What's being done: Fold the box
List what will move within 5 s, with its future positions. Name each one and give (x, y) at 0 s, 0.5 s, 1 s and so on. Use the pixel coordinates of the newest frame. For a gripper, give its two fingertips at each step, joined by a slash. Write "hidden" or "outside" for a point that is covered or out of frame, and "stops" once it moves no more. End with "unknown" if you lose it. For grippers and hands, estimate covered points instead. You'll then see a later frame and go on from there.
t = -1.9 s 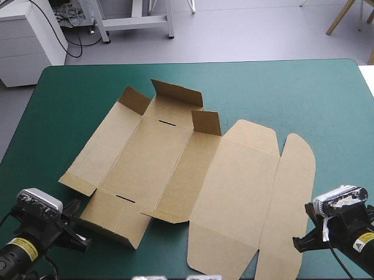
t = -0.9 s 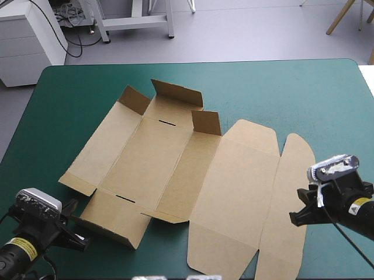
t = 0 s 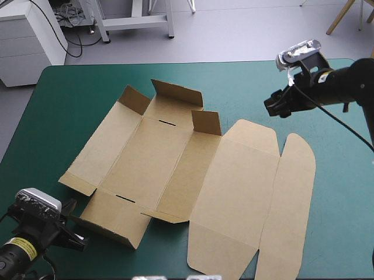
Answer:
brown cardboard box: (195, 180) (195, 180) (195, 180) (195, 180) (193, 180) (193, 178) (185, 185) (178, 192) stops
right gripper: (283, 116)/(274, 95) (262, 89)/(252, 72) (232, 107)/(227, 91) (202, 126)/(203, 111) (199, 127)/(201, 121) (199, 127)/(200, 123) (186, 131)/(186, 128) (174, 136)/(173, 132) (172, 137)/(172, 123) (178, 132)/(175, 115) (213, 101)/(212, 86)

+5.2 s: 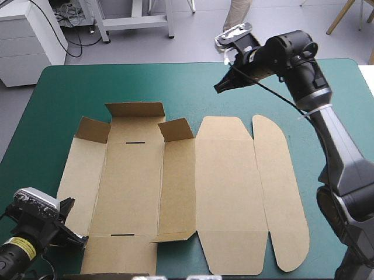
left gripper: (71, 198)/(74, 199) (77, 167)/(80, 169) (81, 138)/(84, 140) (65, 139)/(67, 141) outside (8, 141)/(11, 145) (21, 153)/(23, 156) (40, 171)/(40, 175) (60, 189)/(54, 197) (75, 194)/(63, 201) (90, 199)/(71, 205)
right gripper: (228, 87)/(228, 74) (259, 120)/(261, 109) (290, 152)/(294, 143) (298, 172)/(302, 159) stops

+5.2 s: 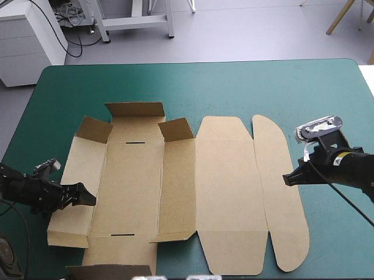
brown cardboard box: (178, 191) (179, 191) (179, 190) (200, 186) (220, 182) (217, 185) (211, 190) (212, 194) stops
left gripper: (96, 201)/(75, 207) (92, 204)/(80, 208) (88, 203)/(84, 205) (119, 168)/(116, 168) (150, 132)/(148, 130) (174, 121)/(173, 118) (178, 123)/(178, 120) (178, 129)/(178, 126) stops
right gripper: (297, 172)/(301, 159) (297, 172)/(301, 159) (297, 170)/(301, 157) (314, 174)/(320, 156) (331, 179)/(338, 155) (334, 179)/(342, 155) (329, 179)/(336, 156) (327, 179)/(333, 156) (324, 167)/(328, 141) (317, 127)/(313, 102) (305, 98)/(297, 76)

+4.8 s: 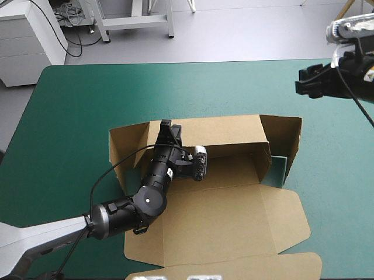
brown cardboard box: (212, 195) (212, 195) (212, 194) (210, 195) (207, 196) (206, 196) (206, 196) (205, 196) (201, 195) (198, 195) (199, 197)
left gripper: (178, 130)/(178, 126) (178, 129)/(178, 125) (178, 129)/(178, 125) (178, 128)/(178, 124) (178, 128)/(178, 124) (178, 128)/(178, 124) (178, 128)/(178, 124) (177, 128)/(177, 124) (176, 130)/(176, 123) (178, 140)/(180, 121) (191, 158)/(191, 127)
right gripper: (311, 95)/(301, 72) (298, 101)/(292, 81) (286, 108)/(284, 90) (277, 119)/(277, 102) (279, 145)/(275, 129) (272, 168)/(268, 154) (267, 181)/(258, 167) (261, 177)/(248, 163) (259, 165)/(249, 155) (251, 154)/(253, 153) (249, 151)/(254, 153)

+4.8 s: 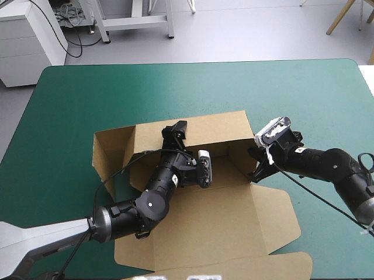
brown cardboard box: (197, 195) (201, 201) (202, 201) (202, 201) (203, 201) (211, 197) (221, 187) (225, 186) (225, 181) (221, 181) (221, 181)
left gripper: (183, 152)/(185, 122) (203, 168)/(201, 136) (202, 185)/(198, 148) (175, 169)/(154, 117) (117, 137)/(104, 108) (77, 116)/(70, 103) (74, 115)/(67, 101) stops
right gripper: (248, 150)/(254, 153) (251, 153)/(256, 154) (252, 153)/(257, 155) (252, 153)/(257, 155) (253, 152)/(258, 154) (260, 147)/(265, 149) (272, 134)/(276, 134) (266, 121)/(271, 121) (258, 114)/(266, 113) (252, 115)/(271, 111) (264, 113)/(288, 107)

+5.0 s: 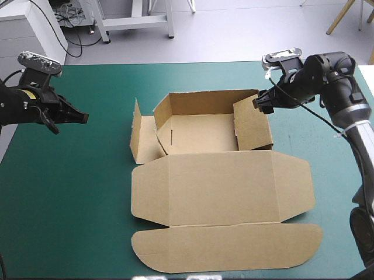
brown cardboard box: (221, 181) (221, 181) (221, 181) (226, 185) (236, 175) (248, 164) (259, 151) (250, 155) (245, 158) (251, 150) (245, 145)
left gripper: (72, 115)/(65, 101) (72, 115)/(65, 101) (72, 115)/(65, 101) (72, 115)/(65, 101) (65, 117)/(60, 106) (60, 124)/(57, 116) (73, 143)/(72, 138) (112, 150)/(111, 147) (127, 137)/(125, 133) (156, 121)/(154, 116) (165, 114)/(163, 107)
right gripper: (265, 113)/(288, 107) (260, 117)/(284, 111) (249, 129)/(274, 126) (257, 128)/(265, 126) (273, 117)/(281, 115) (293, 106)/(301, 104) (319, 95)/(327, 94) (314, 98)/(321, 96) (309, 100)/(316, 99) (308, 94)/(315, 93) (296, 90)/(303, 88)

